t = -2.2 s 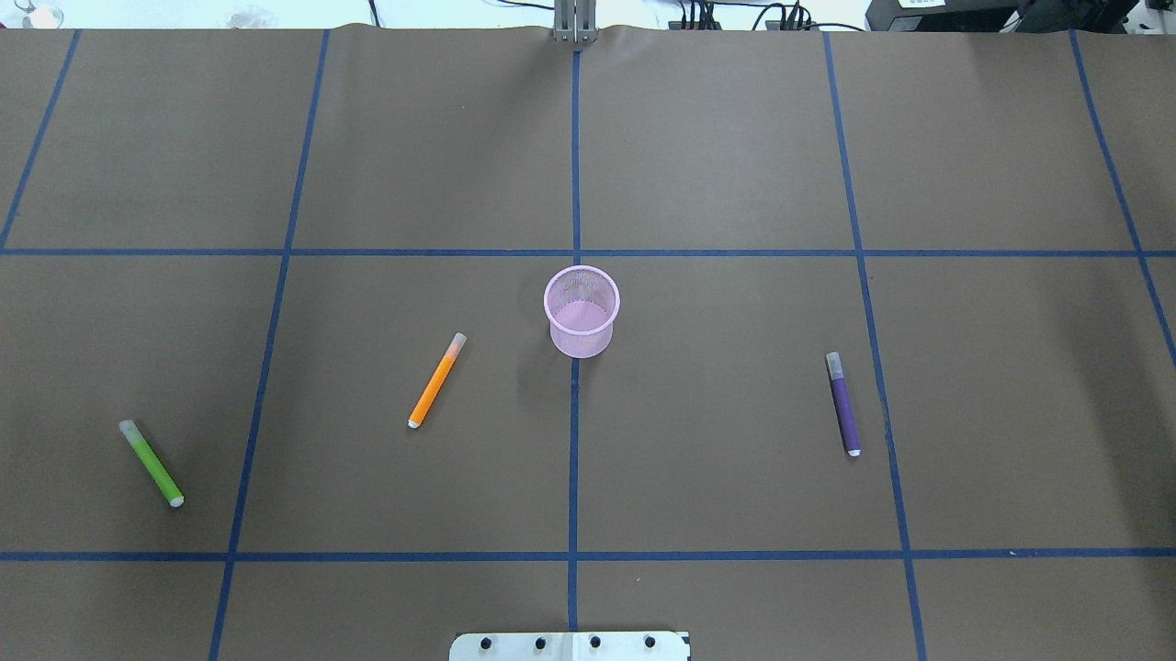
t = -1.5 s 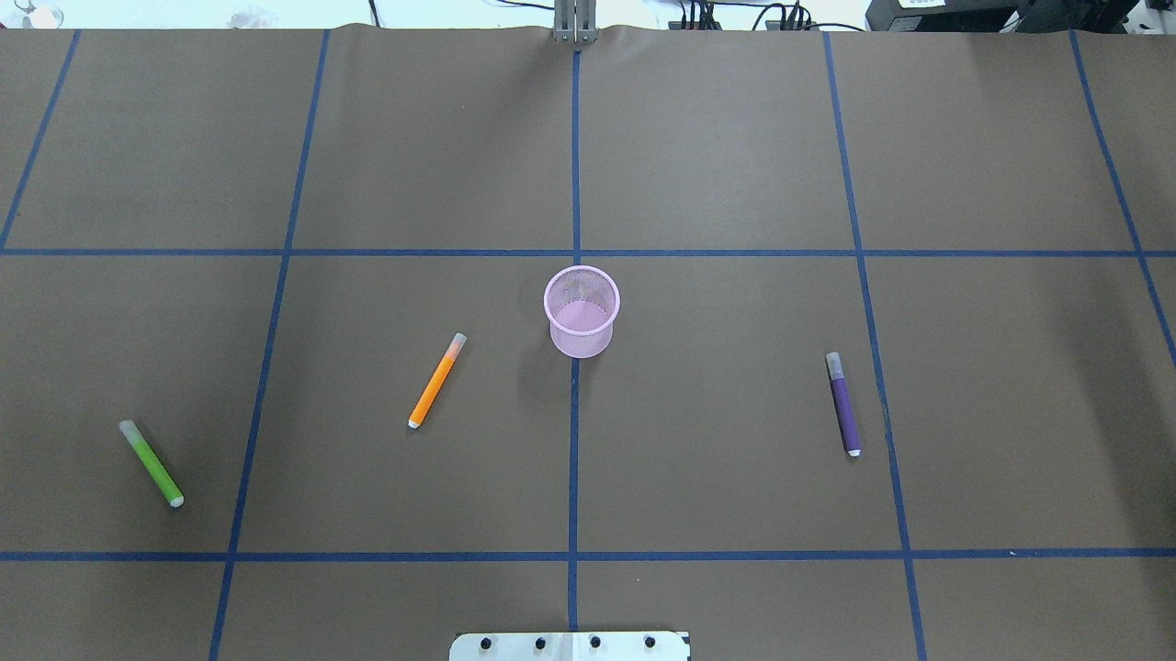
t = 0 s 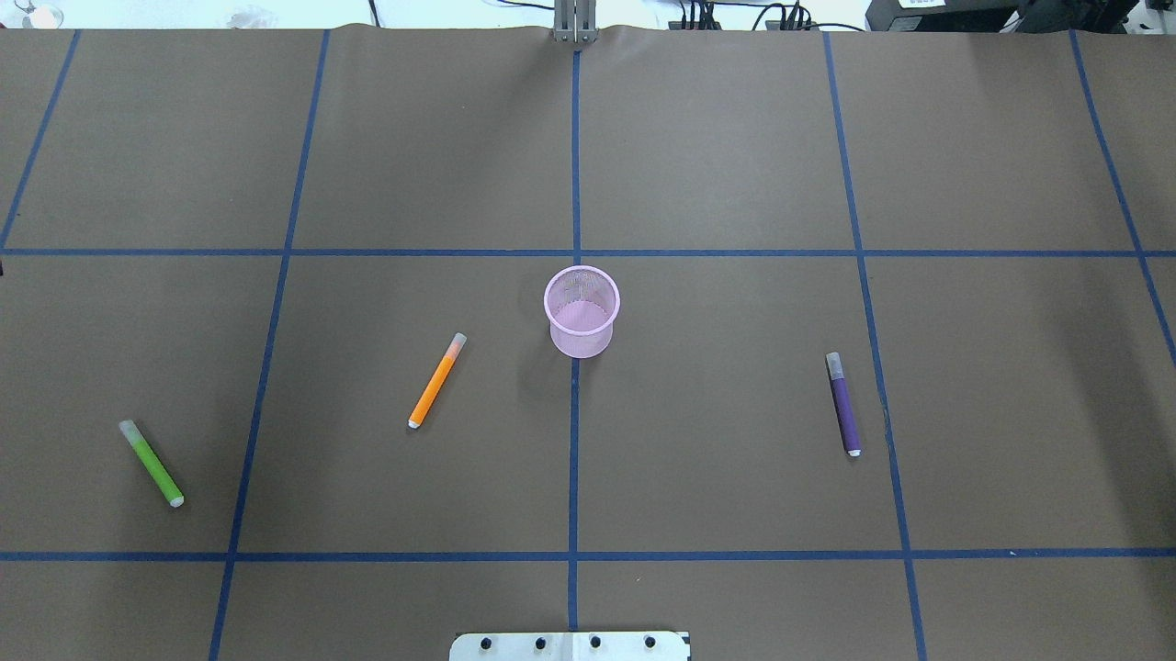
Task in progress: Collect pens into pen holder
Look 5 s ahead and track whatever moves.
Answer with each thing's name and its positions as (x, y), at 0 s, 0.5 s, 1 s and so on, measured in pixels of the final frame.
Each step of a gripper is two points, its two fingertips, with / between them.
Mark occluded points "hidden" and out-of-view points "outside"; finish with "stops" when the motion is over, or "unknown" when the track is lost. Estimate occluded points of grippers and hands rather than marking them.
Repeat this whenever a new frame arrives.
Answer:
robot's left gripper: outside (10, 392)/(88, 351) (64, 436)/(139, 397) (92, 443)/(165, 408) (101, 446)/(172, 412) (118, 444)/(169, 420) (117, 447)/(166, 424) (114, 449)/(163, 426) stops

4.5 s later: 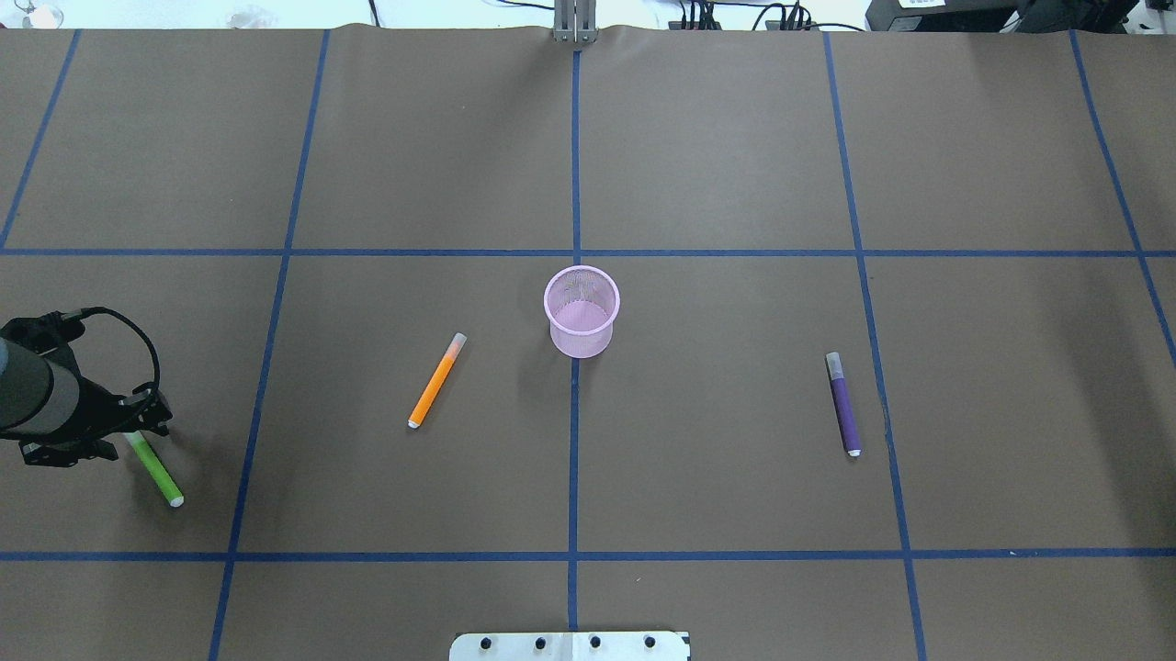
green pen: (153, 463) (153, 463) (153, 463) (153, 460) (155, 450) (161, 420) (196, 264) (262, 174) (367, 146) (419, 138) (459, 132)
robot's left gripper: (116, 452)/(164, 430) (117, 456)/(164, 434) (121, 455)/(161, 437) (136, 451)/(152, 444) (137, 448)/(151, 442) (153, 369)/(167, 365) (194, 234)/(208, 235) (262, 135)/(277, 139) (375, 113)/(389, 117) (441, 106)/(455, 109) (457, 104)/(471, 107)

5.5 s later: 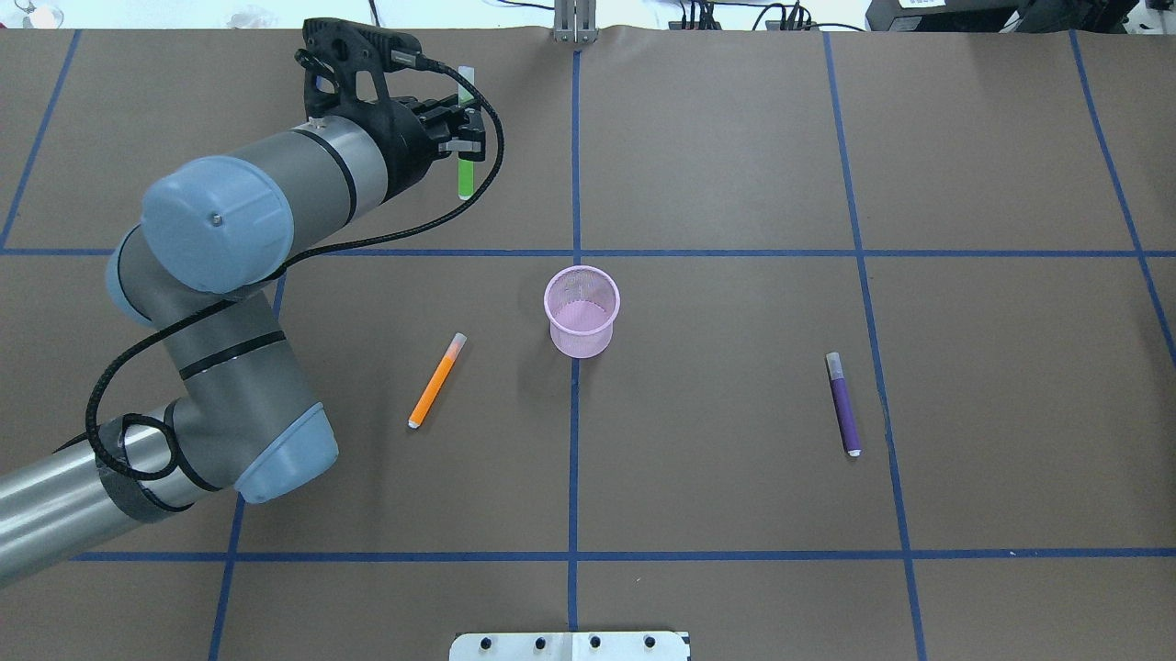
green pen: (467, 132) (465, 136) (463, 138) (463, 140) (463, 140) (463, 140) (464, 141) (466, 144) (497, 173) (545, 220) (577, 248)
robot's left gripper: (462, 104)/(476, 108) (460, 107)/(474, 111) (459, 110)/(473, 113) (459, 110)/(473, 114) (459, 111)/(473, 114) (459, 111)/(472, 115) (458, 112)/(472, 115) (459, 114)/(473, 117) (503, 155)/(516, 159) (557, 203)/(571, 207) (580, 224)/(592, 228)
robot's right gripper: outside outside outside outside outside outside outside outside outside (1156, 206)/(1164, 202) (1135, 179)/(1143, 176)

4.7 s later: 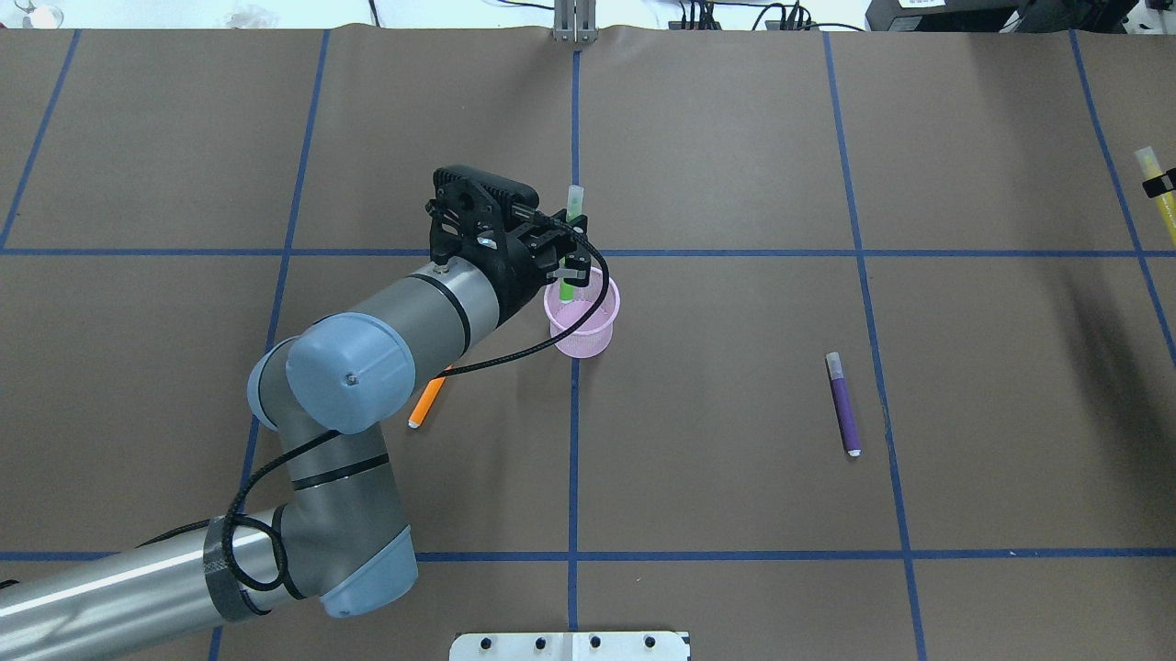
green pen: (571, 244) (582, 251) (588, 262) (587, 284) (584, 299) stops
yellow pen: (1163, 198) (1153, 186) (1147, 177) (1140, 162) (1125, 124) (1102, 68) (1090, 37) (990, 52) (881, 103) (833, 133) (779, 165)
robot's left gripper: (570, 217)/(583, 221) (585, 225)/(598, 229) (588, 240)/(600, 244) (585, 242)/(605, 249) (558, 233)/(620, 254) (520, 209)/(588, 232) (440, 218)/(512, 240) (417, 265)/(488, 284) (417, 314)/(484, 333) (422, 339)/(484, 358) (423, 345)/(478, 361)
robot's right gripper: (1145, 192)/(1154, 188) (1129, 174)/(1138, 170) (1126, 167)/(1134, 164) (1123, 159)/(1131, 155) (1106, 118)/(1114, 113) (1083, 60)/(1092, 54) (1066, 23)/(1075, 18) (971, 39)/(981, 34) (862, 96)/(872, 91) (795, 140)/(804, 135) (764, 156)/(774, 150)

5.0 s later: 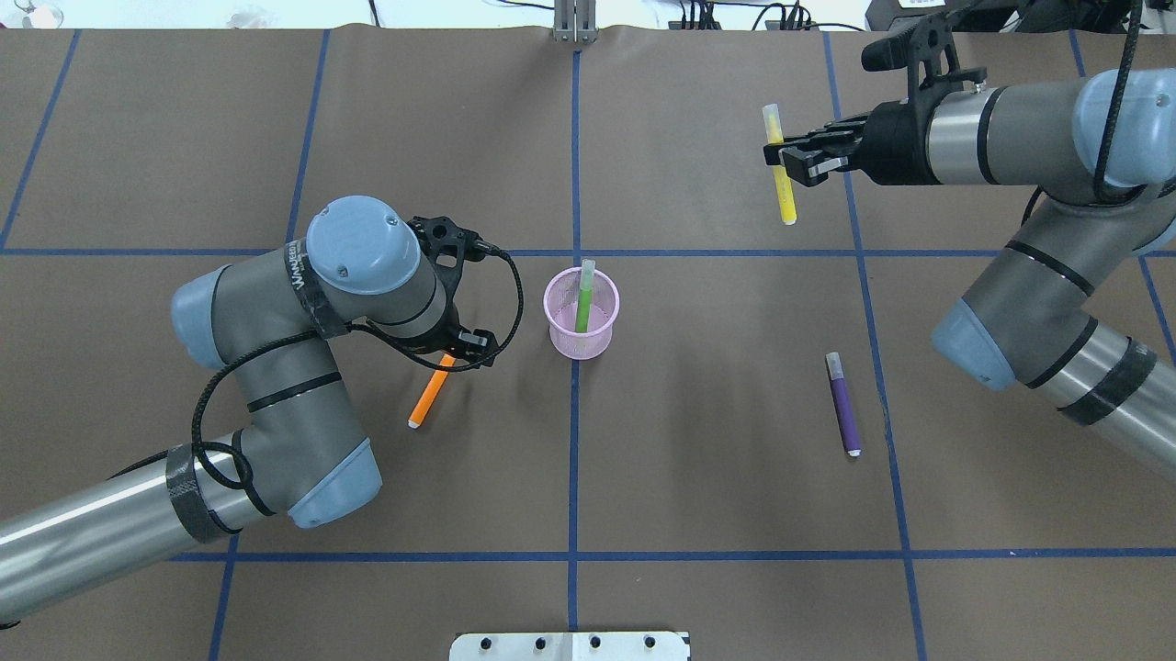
orange pen: (437, 380) (437, 380) (437, 380) (438, 383) (439, 385) (432, 347) (422, 289) (412, 231) (401, 224) (391, 219) (390, 220)
yellow pen: (779, 165) (766, 166) (759, 163) (756, 162) (754, 160) (722, 170) (676, 185) (630, 200) (598, 225) (570, 249) (568, 270)
robot's left gripper: (423, 345)/(478, 361) (429, 347)/(474, 360) (429, 353)/(464, 364) (429, 356)/(460, 365) (441, 366)/(452, 369) (443, 347)/(455, 350) (430, 268)/(442, 271) (412, 207)/(424, 210) (393, 195)/(406, 198) stops
robot's right gripper: (764, 156)/(774, 150) (750, 158)/(759, 152) (744, 155)/(753, 150) (740, 153)/(749, 147) (739, 152)/(749, 146) (726, 142)/(735, 136) (673, 148)/(684, 142) (611, 192)/(622, 186) (559, 234)/(571, 227) (548, 248)/(559, 241) (552, 271)/(564, 264)

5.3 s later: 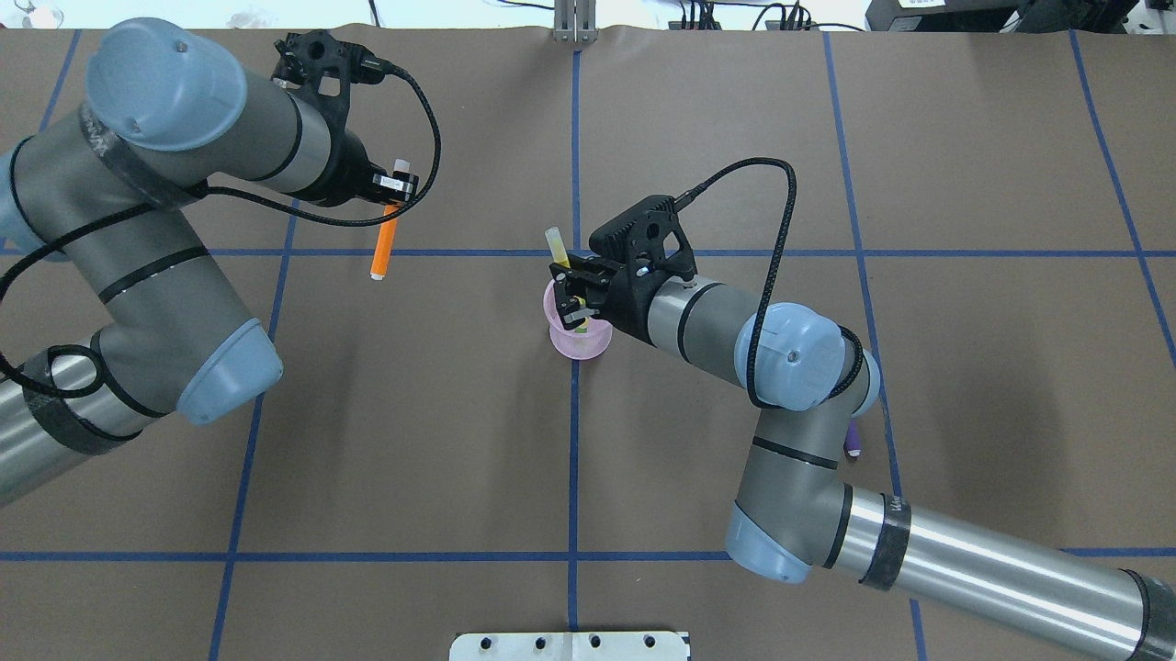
orange pen: (389, 220) (395, 211) (412, 178) (429, 143) (452, 124) (535, 164) (573, 197) stops
yellow pen: (568, 281) (566, 314) stops
robot's left gripper: (390, 197)/(403, 200) (395, 191)/(407, 194) (411, 154)/(424, 157) (426, 115)/(439, 117) (471, 107)/(484, 108) (541, 153)/(554, 153) (563, 173)/(575, 173) stops
robot's right gripper: (552, 278)/(570, 266) (536, 283)/(591, 248) (582, 231)/(649, 195) (727, 191)/(799, 178) (833, 228)/(907, 230) (835, 285)/(906, 286) (789, 314)/(857, 320) (791, 331)/(858, 335) (797, 358)/(863, 362) (811, 375)/(869, 377) (815, 384)/(862, 385)

